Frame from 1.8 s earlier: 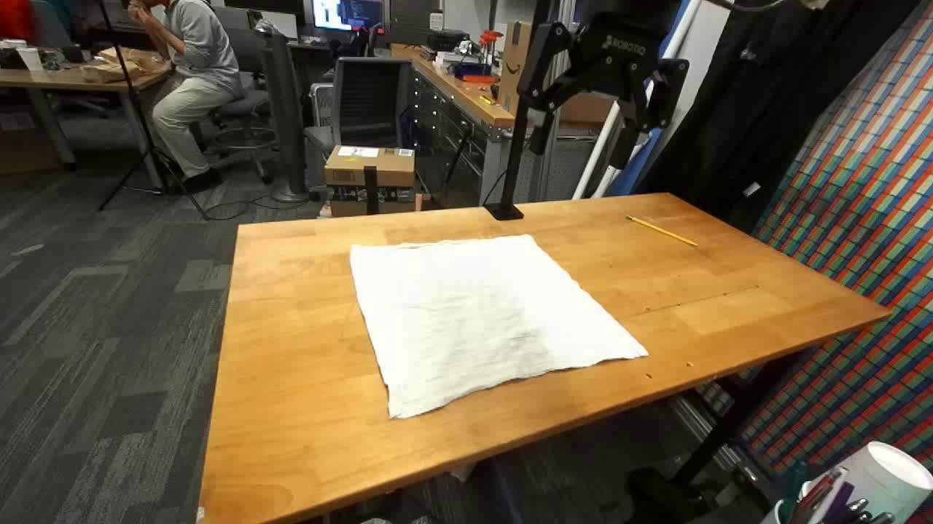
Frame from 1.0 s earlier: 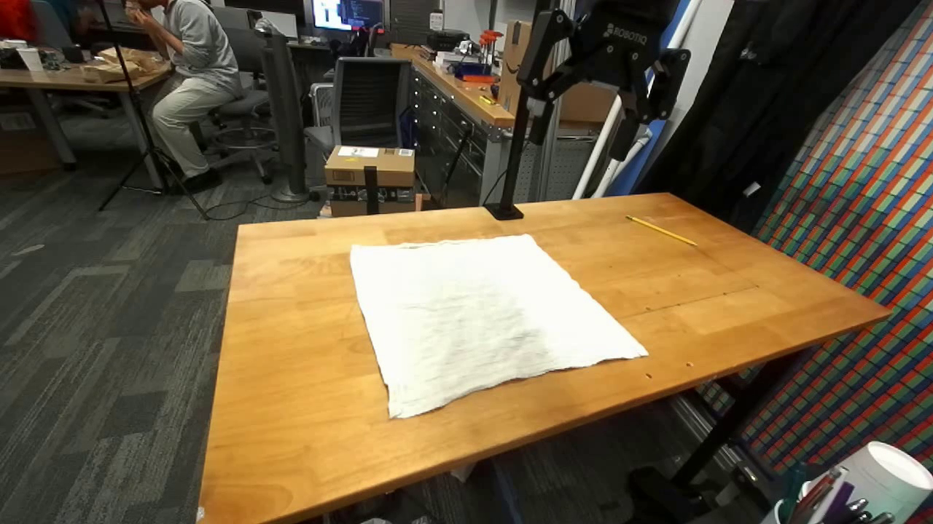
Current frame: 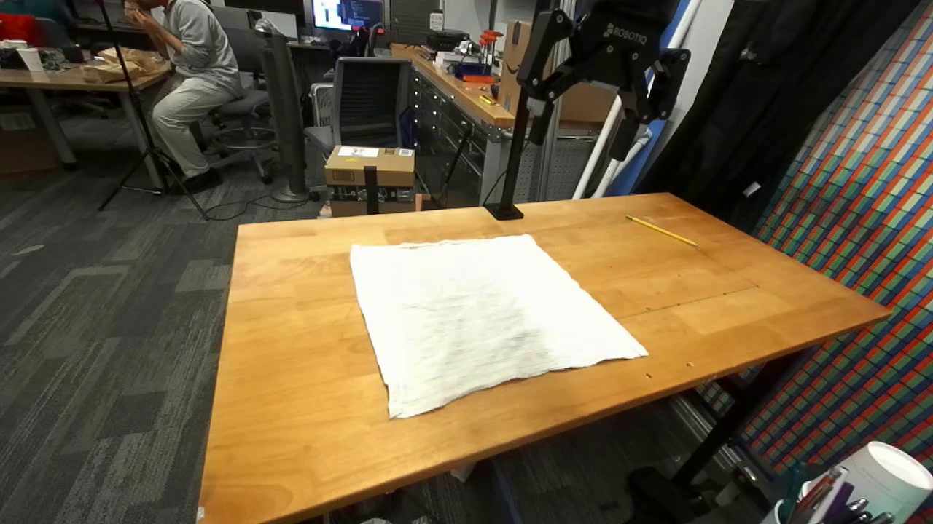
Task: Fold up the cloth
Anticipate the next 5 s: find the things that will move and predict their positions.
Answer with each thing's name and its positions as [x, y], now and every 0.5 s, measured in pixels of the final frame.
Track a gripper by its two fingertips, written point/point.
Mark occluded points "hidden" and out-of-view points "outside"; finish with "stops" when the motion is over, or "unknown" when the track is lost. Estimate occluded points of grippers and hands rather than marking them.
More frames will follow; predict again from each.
gripper: [614, 157]/[540, 144] [614, 157]/[540, 144] [614, 157]/[540, 144] [614, 158]/[539, 145] [614, 174]/[545, 169] [653, 191]/[594, 194] [676, 218]/[623, 224] [684, 230]/[638, 242] [656, 259]/[614, 271] [630, 301]/[589, 309] [617, 310]/[575, 314]

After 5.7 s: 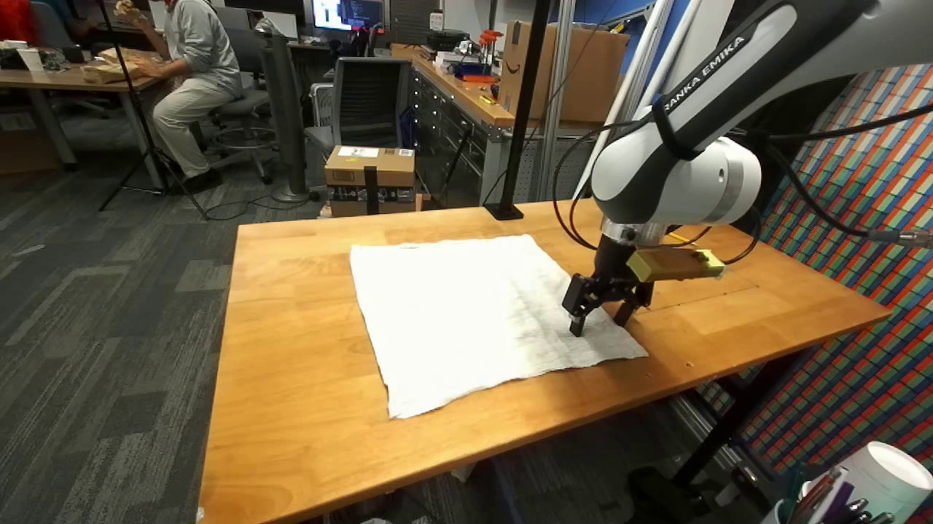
white cloth: [475, 313] [478, 314] [470, 315] [461, 316] [450, 308] [438, 300] [433, 300] [420, 292] [409, 285] [406, 289] [404, 292]
gripper: [617, 329]/[577, 335] [603, 338]/[585, 340] [580, 332]/[576, 333] [572, 274]/[567, 275] [534, 229]/[529, 229] [479, 217]/[474, 219] [453, 216]/[449, 218] [412, 199]/[407, 201] [388, 189]/[383, 191] [390, 210]/[382, 213] [402, 201]/[366, 211]

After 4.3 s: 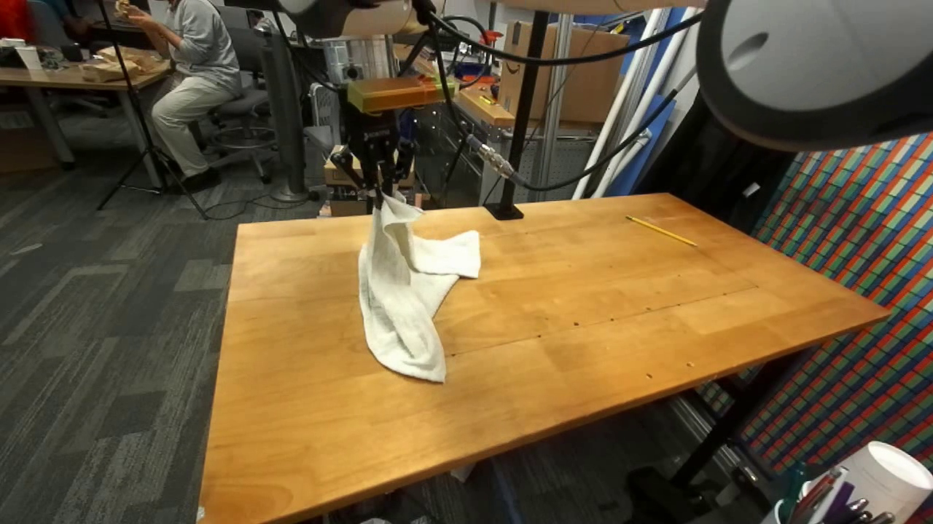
gripper: [389, 206]/[384, 208] [398, 206]/[371, 214] [420, 192]/[373, 204] [475, 183]/[431, 190] [509, 173]/[468, 177] [507, 189]/[466, 192] [500, 209]/[459, 210] [495, 223]/[454, 222] [492, 227]/[450, 227] [493, 232]/[453, 232] [485, 241]/[463, 241]

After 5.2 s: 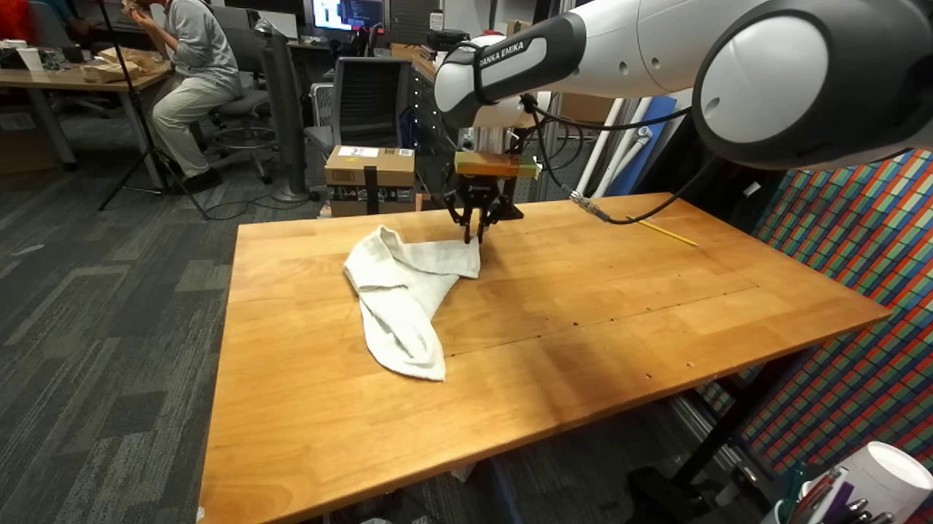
white cloth: [405, 293] [407, 293] [408, 288] [407, 287] [404, 291] [401, 296] [398, 301] [395, 306] stops
gripper: [481, 242]/[469, 242] [478, 238]/[476, 238] [464, 207]/[462, 207] [442, 193]/[440, 193] [446, 208]/[444, 208] [433, 222]/[431, 223] [411, 251]/[409, 252] [425, 290]/[423, 290] [433, 335]/[431, 336] [444, 325]/[421, 332] [467, 265]/[407, 275]

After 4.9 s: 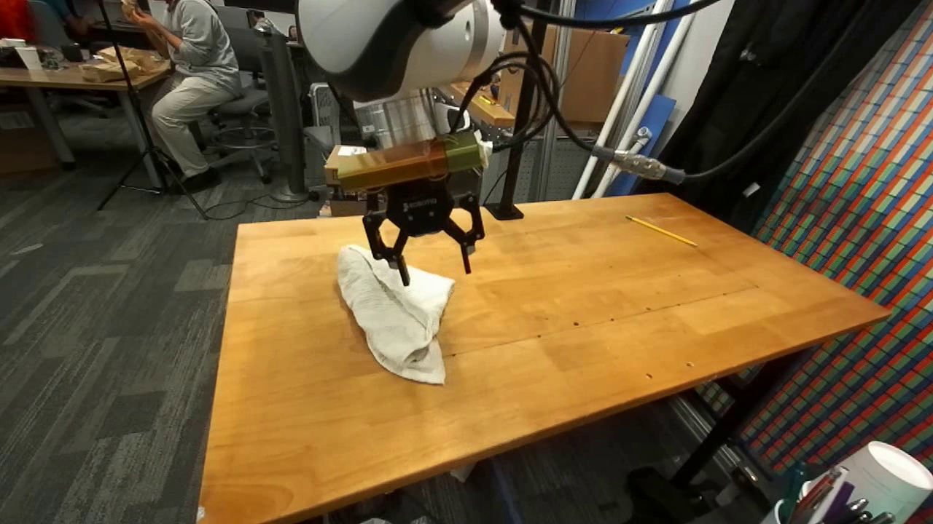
gripper: [465, 271]/[411, 282] [434, 262]/[364, 257] [446, 284]/[376, 281] [486, 281]/[426, 298] [477, 285]/[418, 302] [453, 261]/[392, 272] [445, 279]/[386, 290] [444, 296]/[387, 307] [459, 323]/[401, 334] [468, 353]/[408, 366] [462, 361]/[420, 370]

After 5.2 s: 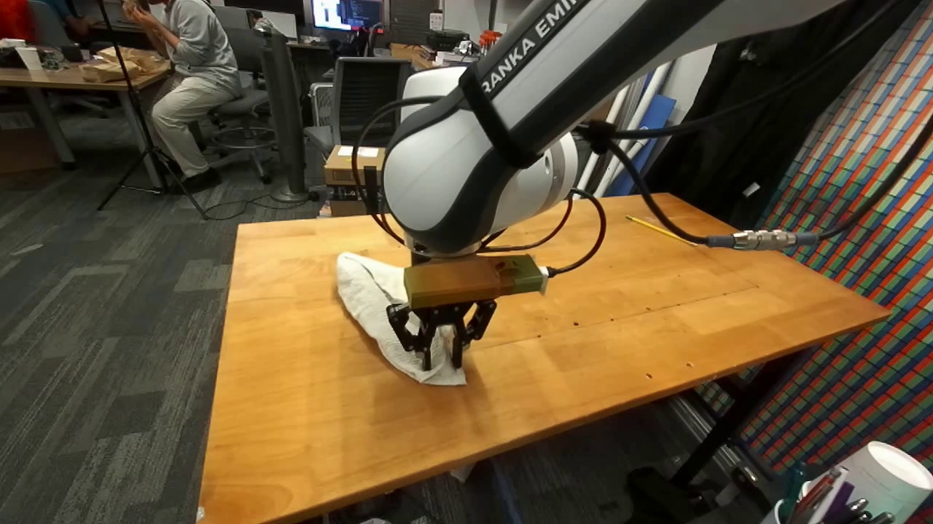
white cloth: [401, 316] [404, 315] [408, 306] [407, 295] [397, 289] [391, 289] [384, 286] [371, 273] stops
gripper: [456, 363]/[427, 369] [448, 364]/[447, 364] [461, 333]/[459, 333] [464, 298]/[462, 298] [436, 261]/[434, 261] [401, 268]/[399, 269] [372, 272]/[371, 273] [357, 234]/[355, 235] [368, 220]/[366, 221] [378, 213]/[376, 214] [363, 222]/[361, 223]

